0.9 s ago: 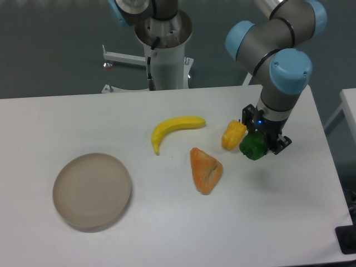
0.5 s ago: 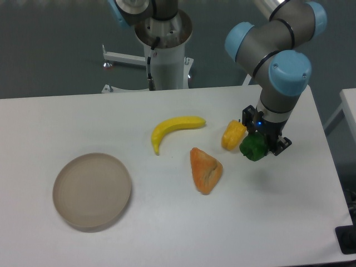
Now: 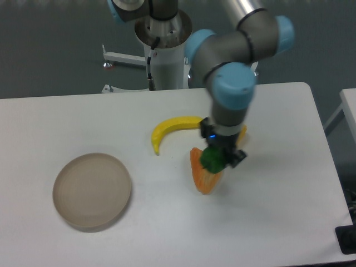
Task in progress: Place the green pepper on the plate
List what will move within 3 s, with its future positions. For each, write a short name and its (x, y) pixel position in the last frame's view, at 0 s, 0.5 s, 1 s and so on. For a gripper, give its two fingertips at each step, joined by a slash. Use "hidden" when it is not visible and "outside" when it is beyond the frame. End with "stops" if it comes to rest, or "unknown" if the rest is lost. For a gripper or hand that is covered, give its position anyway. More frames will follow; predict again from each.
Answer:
green pepper: (214, 159) (151, 170) (98, 177) (87, 188) stops
gripper: (222, 159)/(220, 157) (160, 171)/(158, 169) (100, 176)/(97, 174) (97, 194)/(83, 179) (127, 184)/(103, 164) (218, 163)/(191, 144) (258, 150)/(236, 127)

